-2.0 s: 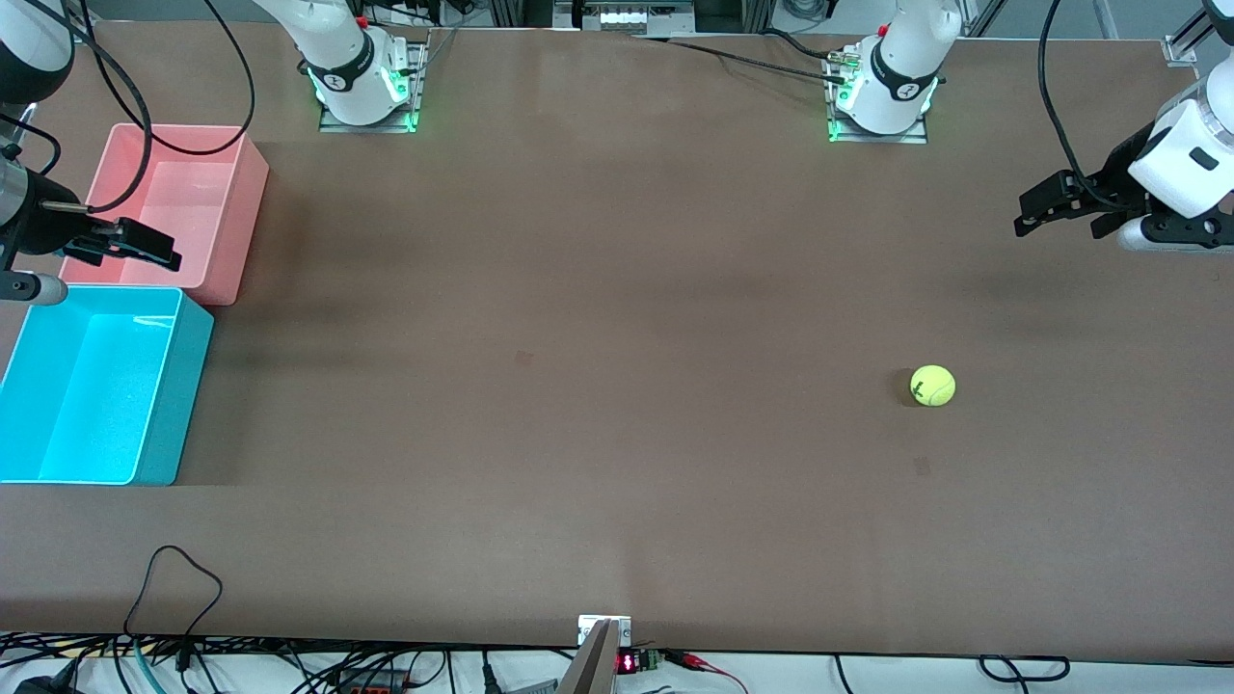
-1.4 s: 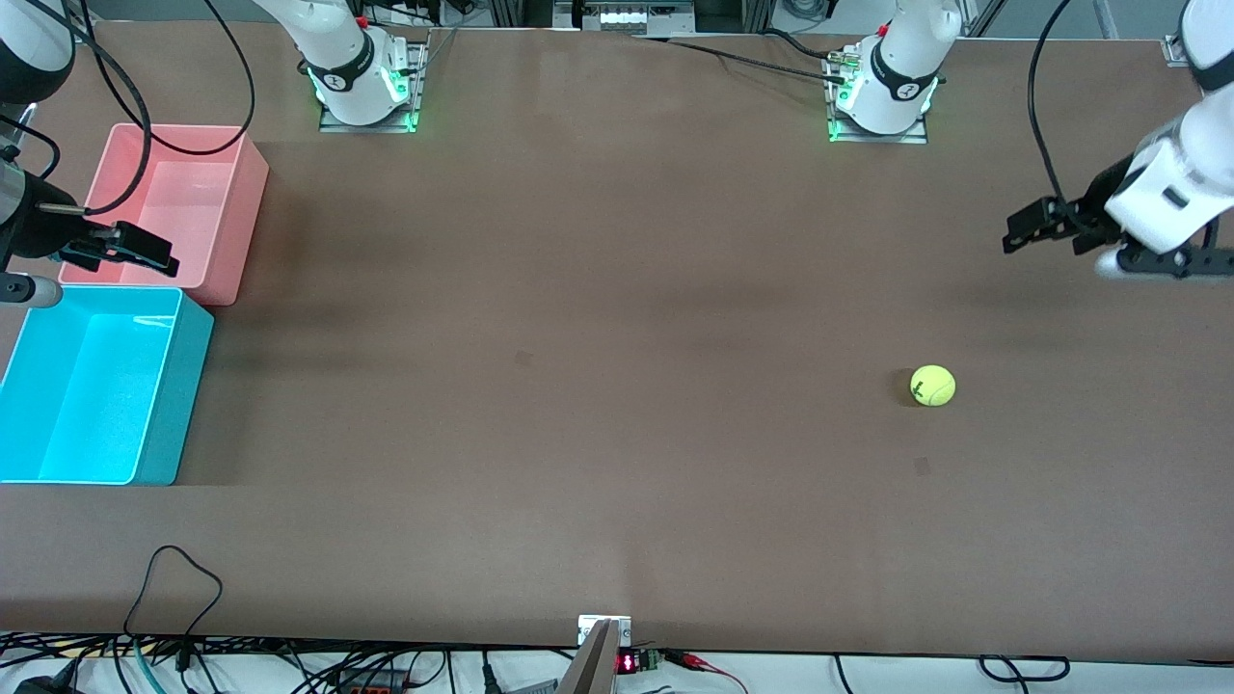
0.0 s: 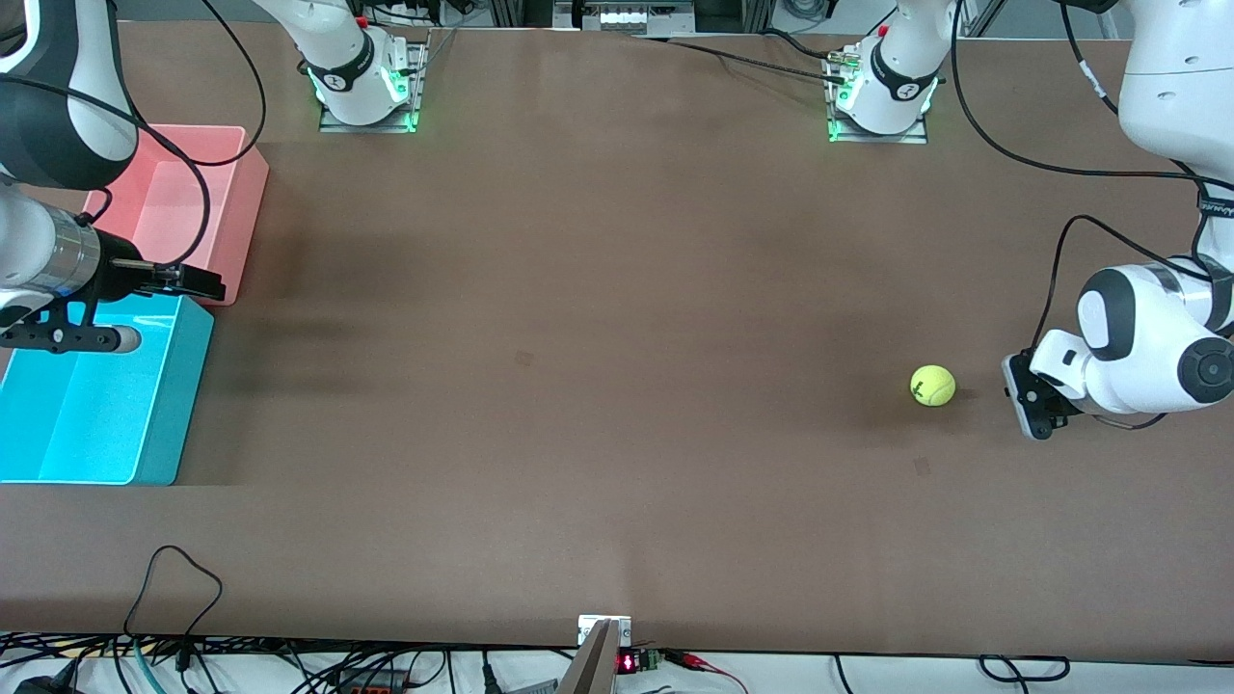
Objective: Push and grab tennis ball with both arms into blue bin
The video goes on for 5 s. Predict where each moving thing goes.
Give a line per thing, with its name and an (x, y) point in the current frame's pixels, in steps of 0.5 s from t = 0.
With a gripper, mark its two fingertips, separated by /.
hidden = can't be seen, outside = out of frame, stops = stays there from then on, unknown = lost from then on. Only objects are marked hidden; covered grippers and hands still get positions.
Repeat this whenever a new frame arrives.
yellow tennis ball: (931, 386) (931, 386) (931, 386) (858, 401) (713, 427) (580, 444) (474, 449) (407, 448) (376, 444) (346, 440) (332, 438)
robot's left gripper: (1008, 391)/(1008, 392) (1001, 395)/(1001, 395) (997, 390)/(997, 391) (893, 376)/(893, 377) (894, 376)/(894, 377) (939, 400)/(940, 401) (970, 419)/(971, 419) (960, 378)/(977, 404) (946, 349)/(1002, 397) (1009, 351)/(1087, 369) (1079, 306)/(1153, 308)
robot's right gripper: (153, 290)/(218, 293) (157, 288)/(222, 291) (158, 288)/(222, 291) (158, 288)/(223, 291) (161, 289)/(226, 292) (202, 334)/(263, 329) (217, 394)/(277, 379) (254, 415)/(306, 389) (269, 432)/(315, 400) (273, 452)/(320, 420) (279, 453)/(325, 421)

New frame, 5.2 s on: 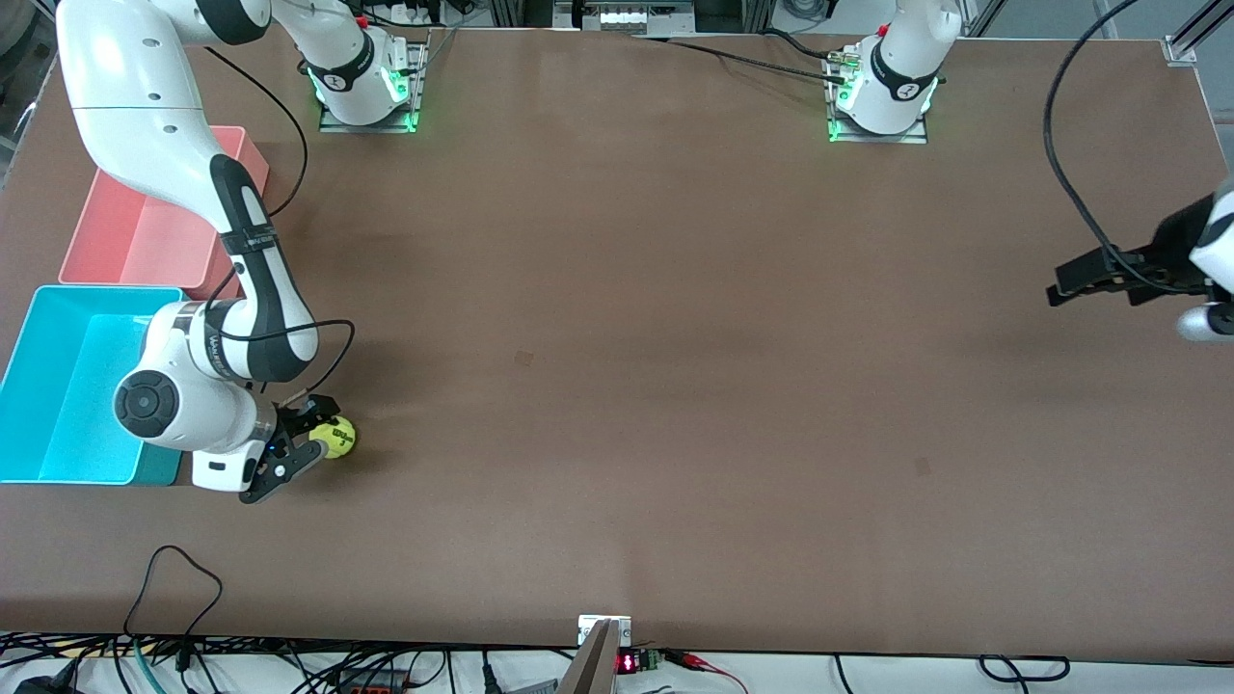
yellow tennis ball: (334, 438) (335, 438) (337, 438) (338, 438) (337, 437) (240, 415) (143, 392) (101, 371) (123, 352) (136, 341) (145, 333)
robot's left gripper: (1052, 297)/(1125, 298) (1046, 283)/(1117, 282) (1033, 275)/(1103, 274) (1028, 268)/(1098, 268) stops
robot's right gripper: (286, 453)/(331, 421) (310, 452)/(353, 420) (313, 453)/(356, 421) (320, 451)/(360, 420) (334, 446)/(359, 426) (287, 452)/(315, 434) (152, 411)/(185, 394) (88, 365)/(122, 351) (129, 353)/(158, 341) (141, 343)/(170, 332) (146, 338)/(177, 326)

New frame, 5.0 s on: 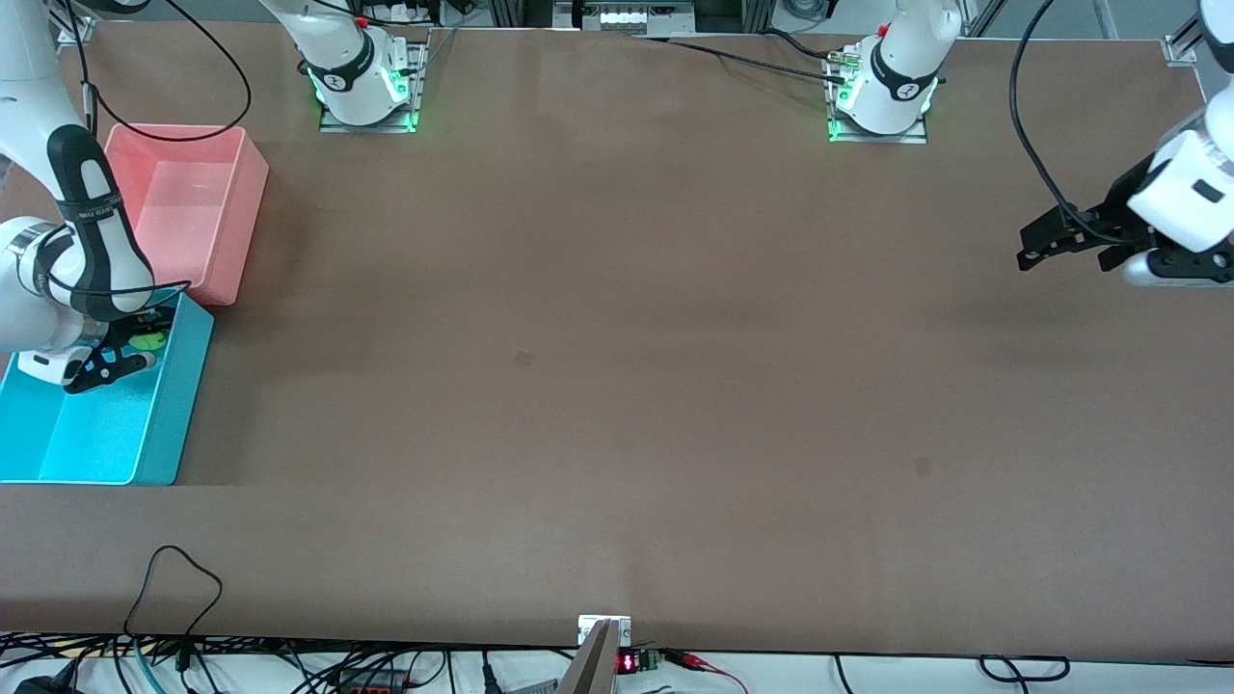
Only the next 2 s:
robot's right gripper: (147, 338)/(177, 326) (125, 344)/(174, 327) (82, 358)/(138, 339) (56, 357)/(123, 332) (84, 295)/(159, 279)

